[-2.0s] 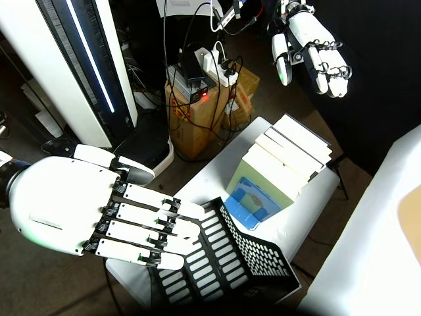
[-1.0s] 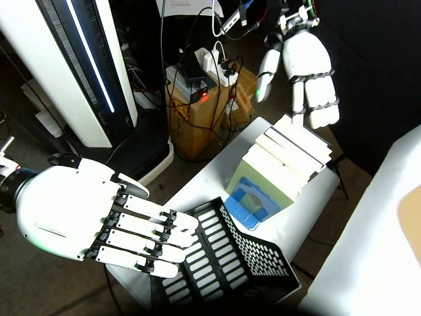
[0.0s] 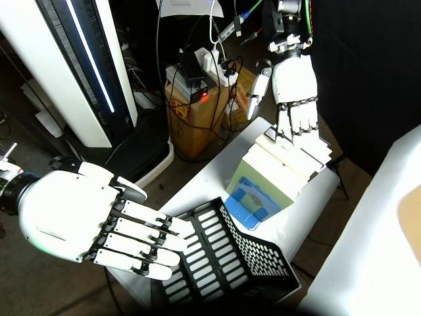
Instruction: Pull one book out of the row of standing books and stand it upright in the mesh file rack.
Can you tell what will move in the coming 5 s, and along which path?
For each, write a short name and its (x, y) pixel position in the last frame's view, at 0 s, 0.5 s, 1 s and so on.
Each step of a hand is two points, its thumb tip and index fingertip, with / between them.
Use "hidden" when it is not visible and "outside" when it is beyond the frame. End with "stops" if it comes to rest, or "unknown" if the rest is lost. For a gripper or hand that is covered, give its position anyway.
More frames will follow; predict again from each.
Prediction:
beige hardcover book: (278, 163) (277, 162) (275, 160) (268, 155) (259, 149) (255, 146) stops
left robot hand: (145, 197)/(192, 229) (143, 200)/(189, 231) (141, 201)/(186, 234) (141, 202)/(185, 235) (140, 203)/(184, 237) (139, 202)/(183, 235) (164, 169)/(213, 169) (188, 145)/(236, 122) (207, 131)/(250, 97) (222, 118)/(262, 76) (224, 112)/(267, 72)
right robot hand: (249, 118)/(280, 146) (242, 118)/(270, 144) (231, 111)/(259, 140) (220, 104)/(247, 134) (209, 97)/(235, 128) (203, 89)/(226, 119) (242, 85)/(271, 108) (265, 84)/(299, 103) (271, 84)/(307, 102) (278, 83)/(315, 101) (289, 81)/(320, 99)

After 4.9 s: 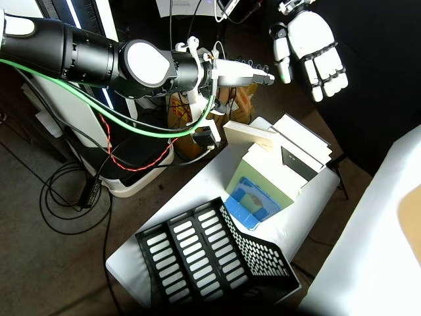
beige hardcover book: (255, 145) (255, 145) (255, 145) (255, 146) (256, 147) (256, 147) (255, 148) (253, 152) (253, 151) (252, 144) (254, 136)
left robot hand: (224, 111)/(267, 70) (225, 117)/(266, 82) (225, 129)/(265, 101) (225, 139)/(263, 119) (228, 143)/(267, 122) (228, 144)/(268, 123) (230, 148)/(267, 128) (232, 153)/(259, 134) (231, 151)/(257, 133) (226, 142)/(254, 123) (226, 132)/(257, 114)
right robot hand: (287, 82)/(318, 100) (296, 77)/(328, 94) (297, 76)/(329, 93) (295, 78)/(327, 95) (291, 80)/(324, 98) (291, 82)/(325, 99) (290, 88)/(323, 107) (286, 93)/(319, 114) stops

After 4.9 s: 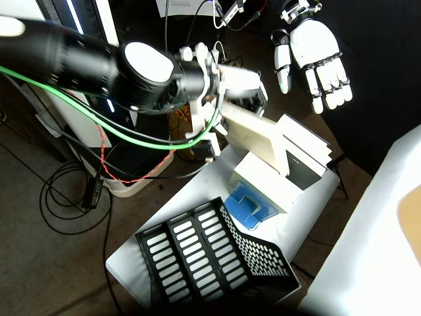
beige hardcover book: (254, 137) (256, 133) (256, 130) (250, 128) (236, 135) (216, 161) (208, 189) (212, 214) (227, 232) (230, 244) (234, 255)
green-covered book: (260, 188) (261, 187) (263, 185) (265, 181) (267, 178) stops
left robot hand: (226, 133)/(257, 115) (225, 130)/(259, 111) (225, 127)/(261, 109) (224, 122)/(266, 107) (208, 129)/(253, 112) (183, 150)/(234, 138) (177, 172)/(231, 169) (188, 194)/(237, 198) (206, 210)/(245, 210) (212, 226)/(250, 227) (217, 241)/(256, 244)
right robot hand: (285, 92)/(318, 112) (285, 93)/(319, 113) (286, 94)/(320, 114) (287, 94)/(320, 115) (287, 95)/(321, 115) (286, 95)/(320, 116) (285, 96)/(319, 117) (284, 96)/(318, 118) (282, 96)/(317, 118) (280, 98)/(315, 119) (278, 99)/(314, 120)

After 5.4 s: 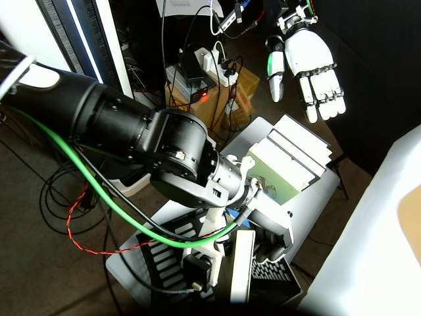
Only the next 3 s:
beige hardcover book: (236, 265) (235, 261) (229, 248) stops
left robot hand: (222, 253)/(261, 258) (220, 258)/(287, 261) (210, 262)/(292, 251) (213, 233)/(298, 221) (219, 195)/(306, 187) (189, 177)/(256, 172) (168, 167)/(225, 170)
right robot hand: (276, 101)/(312, 121) (276, 101)/(312, 122) (275, 101)/(311, 122) (277, 98)/(313, 118) (279, 94)/(316, 112) (277, 86)/(318, 102) (263, 81)/(307, 98)

